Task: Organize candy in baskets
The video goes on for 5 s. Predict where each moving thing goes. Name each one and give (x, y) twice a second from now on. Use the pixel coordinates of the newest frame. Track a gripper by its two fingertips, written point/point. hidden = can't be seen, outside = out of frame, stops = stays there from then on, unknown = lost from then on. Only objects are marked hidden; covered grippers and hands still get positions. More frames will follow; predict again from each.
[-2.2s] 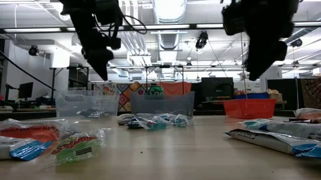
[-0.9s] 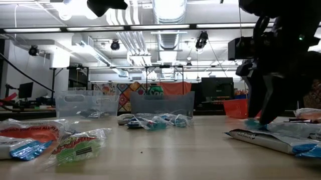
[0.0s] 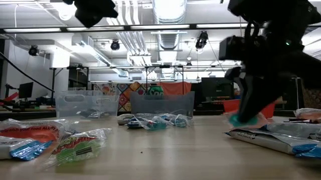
teal gummy candy in clear wrapper: (244, 120) (187, 81) (178, 77) hidden hidden hidden hidden hidden hidden hidden hidden
dark brown candy bar: hidden hidden hidden hidden hidden hidden hidden hidden hidden (52, 55) (87, 61)
robot's left gripper: (114, 15)/(112, 9) (106, 4)/outside outside outside (71, 66)/(70, 62) outside outside outside outside (57, 48)/(57, 47) (92, 56)/(92, 56)
robot's right gripper: (241, 120)/(241, 120) (183, 80)/(183, 80) (172, 75)/(172, 75) (172, 76)/(176, 77) (168, 65)/(172, 68) (171, 55)/(174, 59) (173, 57)/(176, 61) (173, 57)/(176, 61) (173, 55)/(176, 60) (181, 32)/(181, 39) (187, 24)/(186, 34)

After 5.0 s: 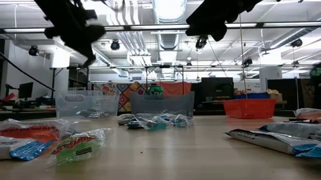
dark brown candy bar: (89, 62) (84, 84) (97, 111) stops
orange gummy candy in clear wrapper: (310, 114) (310, 114) (310, 114) (310, 114) (310, 114) (310, 114) (310, 115) (308, 117) (306, 117) (303, 116) (293, 112)
robot's left gripper: (91, 59)/(91, 59) (88, 81)/(88, 81) (86, 81)/(89, 84) (106, 69)/(105, 70) (118, 51)/(116, 51) (119, 50)/(117, 51) (119, 50)/(117, 51) (119, 50)/(118, 50) (120, 49)/(118, 50) (122, 47)/(121, 47) (123, 47)/(121, 47)
robot's right gripper: (188, 23)/(187, 34) (192, 20)/(191, 33) (217, 50)/(220, 62) (286, 89)/(293, 89) (306, 97)/(312, 94) (307, 106)/(312, 103) (308, 109)/(311, 107) (303, 110)/(303, 110) (295, 103)/(295, 102) (304, 114)/(306, 110) (304, 123)/(304, 121)

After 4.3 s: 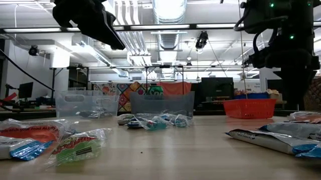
orange gummy candy in clear wrapper: (306, 117) (297, 113) (287, 110) (221, 82) (173, 62) hidden hidden hidden hidden hidden hidden
robot's left gripper: (122, 47)/(120, 48) (123, 47)/(121, 47) (123, 46)/(122, 46) (125, 47)/(124, 45) (125, 52)/(125, 50) (127, 53)/(127, 50) (136, 75)/(134, 77) (141, 100)/(140, 105) (141, 111)/(140, 118) (141, 117)/(140, 121) (141, 117)/(141, 117)
robot's right gripper: (297, 104)/(300, 103) (306, 124)/(306, 119) (294, 116)/(294, 116) (193, 65)/(193, 65) (171, 74)/(172, 74) (168, 74)/(175, 77) (160, 69)/(166, 75) (158, 61)/(163, 69) stops

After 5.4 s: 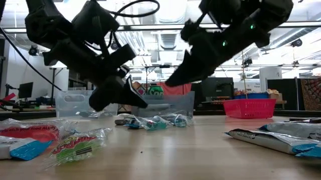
white and blue snack bar: (152, 118) (152, 118) (153, 116) (153, 115) (153, 116) (153, 118) (153, 118) (153, 118) (152, 116) (151, 113) (150, 111)
robot's left gripper: (145, 104)/(145, 104) (151, 98)/(151, 98) (151, 97)/(151, 97) (151, 96)/(151, 96) (148, 80)/(148, 80) (128, 55)/(128, 55) (126, 55)/(126, 55) (124, 48)/(124, 48) (120, 35)/(120, 35) stops
robot's right gripper: (167, 85)/(169, 87) (161, 109)/(165, 106) (162, 118)/(164, 115) (162, 119)/(164, 116) (161, 115)/(161, 115) (157, 99)/(157, 99) (152, 101)/(154, 100) (151, 114)/(155, 110) (146, 125)/(149, 122) (145, 119)/(147, 117) (143, 116)/(144, 116)

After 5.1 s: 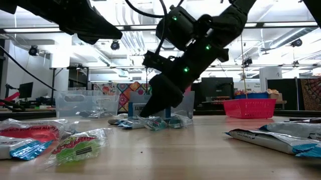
white and blue snack bar: (149, 111) (158, 87) (208, 66) (246, 85) hidden hidden hidden hidden hidden hidden hidden
robot's left gripper: (119, 35)/(119, 35) (118, 37)/(118, 37) (118, 37)/(118, 37) (118, 36)/(118, 36) (118, 35)/(118, 35) (117, 39)/(117, 39) (116, 40)/(116, 40) (52, 55)/(52, 55) (34, 107)/(34, 107) (49, 120)/(38, 121) (48, 126)/(37, 126)
robot's right gripper: (143, 115)/(143, 115) (153, 91)/(153, 91) (204, 73)/(204, 73) (243, 94)/(246, 92) (230, 89)/(238, 88) (190, 54)/(195, 60) (195, 47)/(197, 55) (209, 55)/(211, 65) (215, 57)/(216, 67) stops

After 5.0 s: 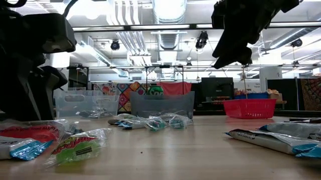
white and blue snack bar: (59, 132) (63, 129) (62, 127) (62, 128) (69, 114) (89, 80) (105, 64) (116, 60) (119, 60) (125, 66) (157, 72)
robot's left gripper: (48, 126)/(37, 126) (43, 129)/(42, 129) (58, 113)/(57, 113) (57, 116)/(51, 119) (50, 132)/(43, 137) (68, 99)/(67, 100) (110, 59)/(110, 59) (117, 59)/(118, 60) (119, 60)/(120, 61) (118, 60)/(121, 61) (118, 56)/(121, 57)
robot's right gripper: (215, 57)/(216, 67) (215, 59)/(216, 68) (212, 61)/(214, 69) (211, 61)/(213, 69) (210, 59)/(212, 68) (202, 53)/(204, 62) (150, 41)/(156, 54) (127, 48)/(135, 60) (120, 54)/(125, 61) (125, 59)/(126, 60) (158, 68)/(159, 68)

